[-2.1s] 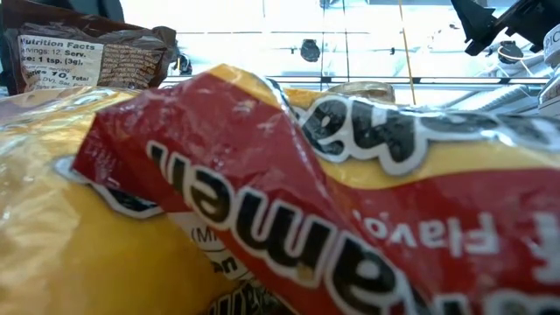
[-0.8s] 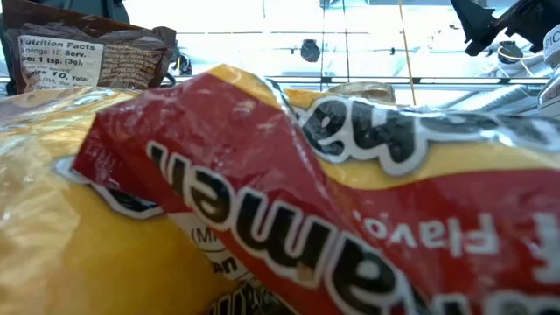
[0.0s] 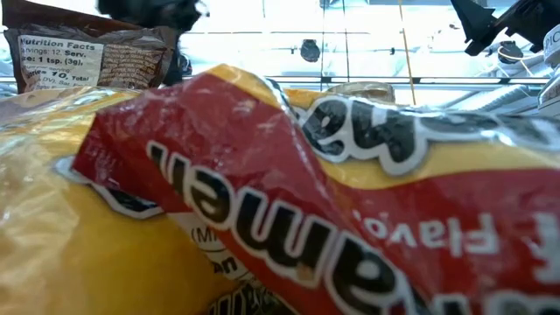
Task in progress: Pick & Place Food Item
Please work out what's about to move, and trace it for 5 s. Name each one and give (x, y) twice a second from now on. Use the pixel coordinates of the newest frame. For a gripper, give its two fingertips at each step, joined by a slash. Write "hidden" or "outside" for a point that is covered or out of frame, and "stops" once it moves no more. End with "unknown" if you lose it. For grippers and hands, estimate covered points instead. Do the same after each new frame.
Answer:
robot's left gripper: (214, 113)/(215, 112) (241, 112)/(241, 112) (252, 135)/(252, 135) (235, 166)/(236, 167) (234, 153)/(236, 158) (210, 87)/(218, 85) (92, 134)/(101, 119) outside outside outside outside

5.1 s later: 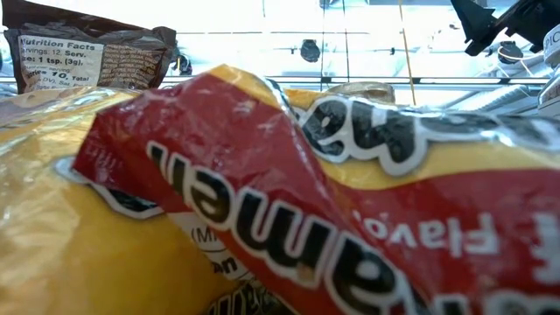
brown snack packet: (90, 60) (89, 59) (81, 57) (66, 54) stops
robot's left gripper: outside outside (84, 184)/(85, 184) (163, 161)/(163, 161) (236, 107)/(237, 106) (217, 124)/(217, 124) (215, 160)/(216, 160) (215, 161)/(218, 163) (209, 142)/(214, 137) (154, 152)/(153, 136) (129, 176)/(132, 158)

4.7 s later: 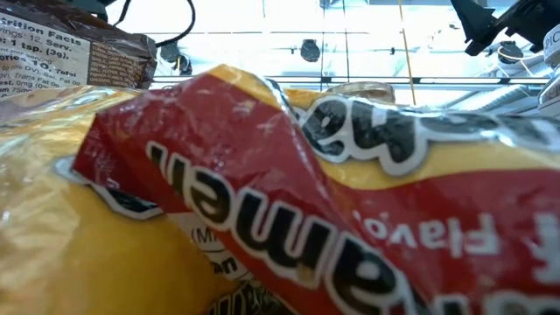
colorful candy packet: hidden hidden hidden hidden (182, 81) (167, 93) hidden hidden hidden hidden hidden
robot's left gripper: (137, 165)/(138, 148) (133, 177)/(136, 160) (130, 173)/(130, 170) (154, 125)/(154, 125) (179, 86)/(179, 86) (187, 83)/(187, 83) (180, 130)/(181, 129) (177, 139)/(180, 138) (181, 126)/(194, 122) (197, 70)/(209, 62) (221, 47)/(220, 28)

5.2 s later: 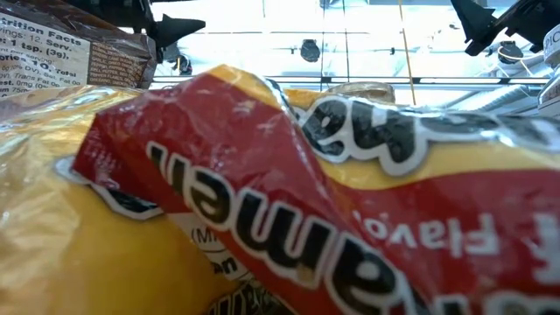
robot's left gripper: (222, 42)/(218, 19) (220, 26)/(214, 4) (222, 19)/outside (192, 44)/(165, 13) (135, 152)/(112, 141) (140, 202)/(125, 209) (135, 221)/(124, 227) (136, 210)/(134, 211) (187, 94)/(186, 94) (197, 104)/(197, 105) (214, 149)/(214, 150)

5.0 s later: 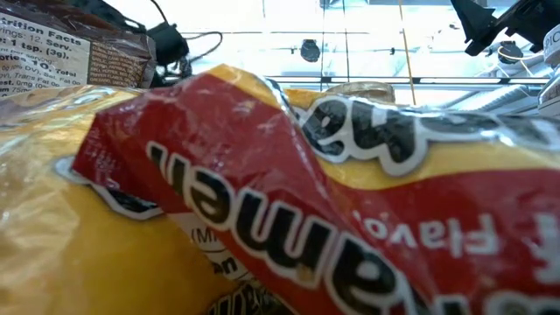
thin brown-tipped utensil: hidden hidden hidden hidden hidden hidden hidden hidden hidden (192, 66) (217, 79)
robot's left gripper: (214, 149)/(214, 150) (221, 155)/(221, 157) (221, 135)/(225, 146) (229, 88)/(236, 90) (165, 139)/(149, 127) (142, 213)/(129, 221) (137, 229)/(127, 239) (135, 234)/(135, 234) (167, 166)/(167, 166) (212, 78)/(212, 78) (236, 103)/(236, 103)

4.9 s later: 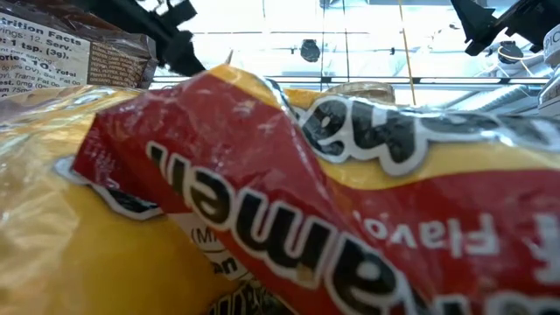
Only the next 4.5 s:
orange and white packet: hidden hidden hidden hidden hidden hidden hidden (273, 94) (253, 71) hidden
robot's left gripper: (232, 93)/(232, 93) (239, 144)/(239, 144) (236, 161)/(237, 163) (230, 151)/(236, 156) (233, 112)/(231, 100) (240, 118)/(221, 108) (254, 142)/(236, 135) (257, 127)/(254, 125) (250, 33)/(249, 32) (238, 82)/(238, 82)
robot's right gripper: outside outside outside outside outside outside outside/(446, 8) outside/(444, 12) stops

